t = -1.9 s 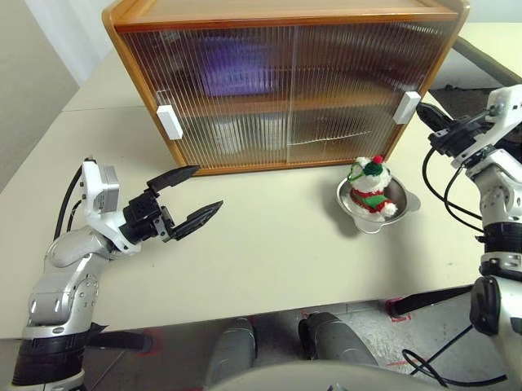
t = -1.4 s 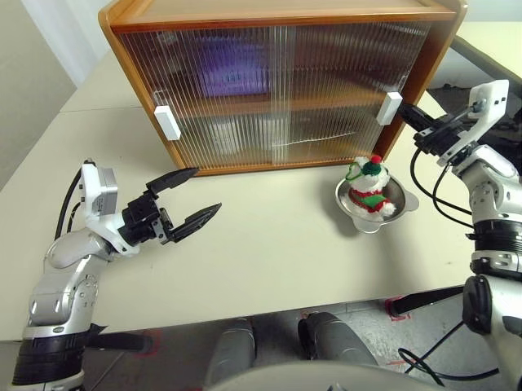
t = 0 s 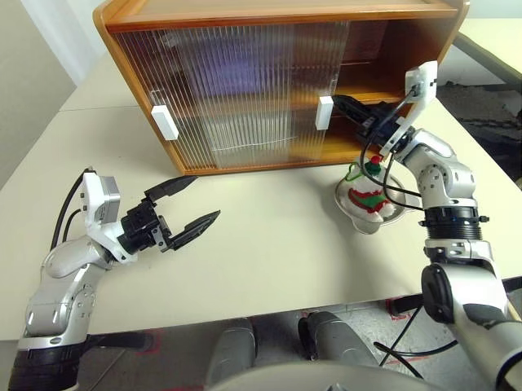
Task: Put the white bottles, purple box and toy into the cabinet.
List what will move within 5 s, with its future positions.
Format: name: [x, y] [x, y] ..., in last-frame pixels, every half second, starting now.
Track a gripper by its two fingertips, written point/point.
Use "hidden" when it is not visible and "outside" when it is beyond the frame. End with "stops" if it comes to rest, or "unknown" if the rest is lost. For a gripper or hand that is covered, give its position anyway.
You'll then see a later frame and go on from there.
ribbed glass sliding door with white handle: [266, 92] [249, 92] [245, 92] [240, 92] [234, 93] stops
white plush toy in Christmas outfit: [368, 190] [368, 190] [367, 189] [361, 187] [357, 184] [357, 183] [356, 182] [357, 183] [357, 184] [359, 185] [369, 154]
right gripper: [331, 99]/[334, 95] [316, 99]/[319, 95] [318, 105]/[321, 101] [314, 109]/[316, 106] [305, 108]/[308, 104] [328, 123]/[334, 112] [350, 152]/[361, 132] [337, 165]/[350, 145] [333, 168]/[347, 149] [335, 165]/[344, 153] [362, 121]/[365, 116]

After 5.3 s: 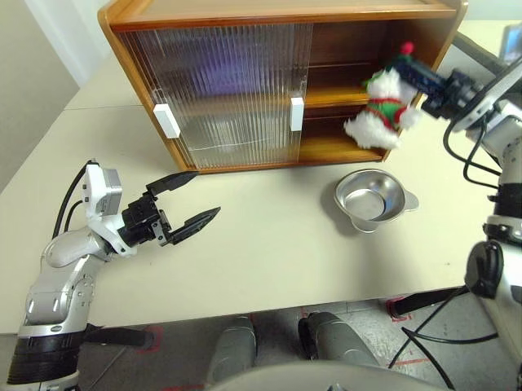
white plush toy in Christmas outfit: [382, 106] [369, 84] [364, 71] [358, 61] [352, 65] [351, 64] [347, 61] [343, 56] stops
right gripper: [391, 63]/[396, 57] [381, 43]/[386, 37] [379, 34]/[384, 29] [375, 32]/[380, 27] [368, 39]/[374, 34] [365, 41]/[372, 34] [359, 40]/[371, 31] [352, 37]/[369, 26] [352, 44]/[367, 36] [368, 101]/[379, 89] [402, 138]/[405, 126]

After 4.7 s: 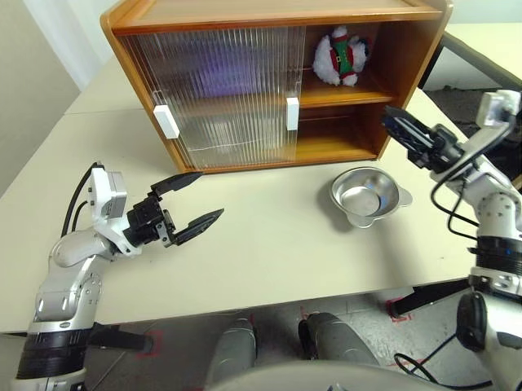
white plush toy in Christmas outfit: [340, 57] [345, 57] stops
steel bowl with ear tabs: [365, 195] [369, 196] [370, 196] [370, 197] [371, 197] [368, 195] [363, 191] [357, 182] [353, 169] [344, 149] [343, 140]
right gripper: [381, 120]/[386, 107] [416, 150]/[417, 139] [436, 177]/[436, 164] [424, 198]/[423, 179] [404, 206]/[402, 186] [401, 191]/[400, 181] [396, 178]/[395, 173] [391, 168]/[390, 163] [387, 157]/[387, 153] [376, 138]/[378, 134] [375, 130]/[376, 127]

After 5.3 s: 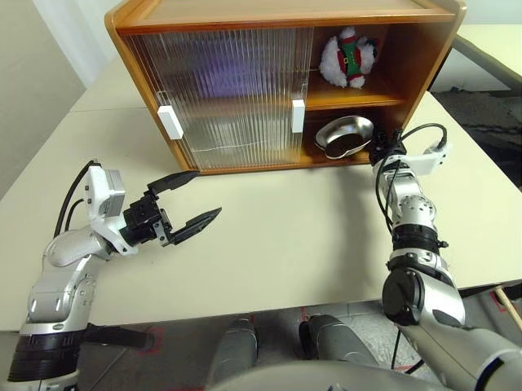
ribbed glass sliding door with white handle: [236, 95] [233, 95] [232, 95] [229, 96] [231, 97] [237, 98] [234, 98] [232, 98] [247, 97] [265, 95] [279, 95]
steel bowl with ear tabs: [344, 136] [333, 132] [334, 134] [330, 134] [331, 135] [335, 136] stops
right gripper: [375, 128]/[377, 124] [361, 127]/[363, 122] [365, 134]/[369, 116] [356, 139]/[358, 133] [310, 172]/[311, 168] [274, 157]/[276, 154] [266, 129]/[268, 126] [277, 117]/[279, 115] [288, 115]/[290, 113] [302, 111]/[304, 109] [313, 107]/[316, 104]

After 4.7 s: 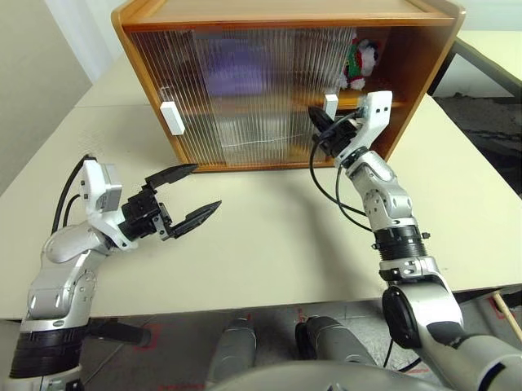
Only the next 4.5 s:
ribbed glass sliding door with white handle: [274, 95] [293, 94] [321, 93] [341, 92] [347, 92] [345, 94] stops
white plush toy in Christmas outfit: [350, 61] [346, 61] [341, 61] [339, 61] [339, 61] [338, 63] stops
left gripper: [198, 165]/[222, 200] [201, 166]/[223, 202] [203, 166]/[223, 202] [203, 167]/[223, 203] [202, 169]/[222, 206] [186, 182]/[209, 214] [165, 193]/[193, 220] [84, 193]/[126, 198] [58, 196]/[101, 192] [28, 184]/[73, 177]
right gripper: [308, 109]/[311, 107] [327, 105]/[330, 103] [355, 102]/[359, 100] [375, 101]/[378, 98] [380, 103]/[384, 100] [398, 129]/[407, 122] [416, 155]/[429, 144] [434, 169]/[452, 160] [448, 166]/[468, 161] [452, 154]/[475, 151]

